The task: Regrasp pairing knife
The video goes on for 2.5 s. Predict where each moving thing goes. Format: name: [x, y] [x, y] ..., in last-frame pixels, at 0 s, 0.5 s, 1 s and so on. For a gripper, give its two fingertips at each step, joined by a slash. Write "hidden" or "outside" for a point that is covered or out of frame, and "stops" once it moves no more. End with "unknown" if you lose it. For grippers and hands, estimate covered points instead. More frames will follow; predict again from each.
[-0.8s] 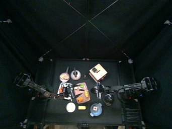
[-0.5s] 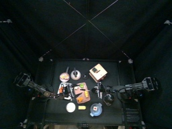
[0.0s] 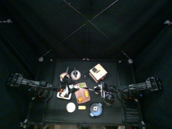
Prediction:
black-handled paring knife: [89, 89] [88, 89] [87, 90] [85, 90] stops
robot's left gripper: [77, 84]/[78, 89] [73, 81]/[74, 88] [79, 86]/[78, 93] [79, 85]/[79, 92] [80, 86]/[80, 92] [80, 88]/[80, 91]
robot's right gripper: [93, 91]/[93, 90] [93, 91]/[93, 90] [92, 91]/[92, 90] [89, 91]/[89, 90] stops

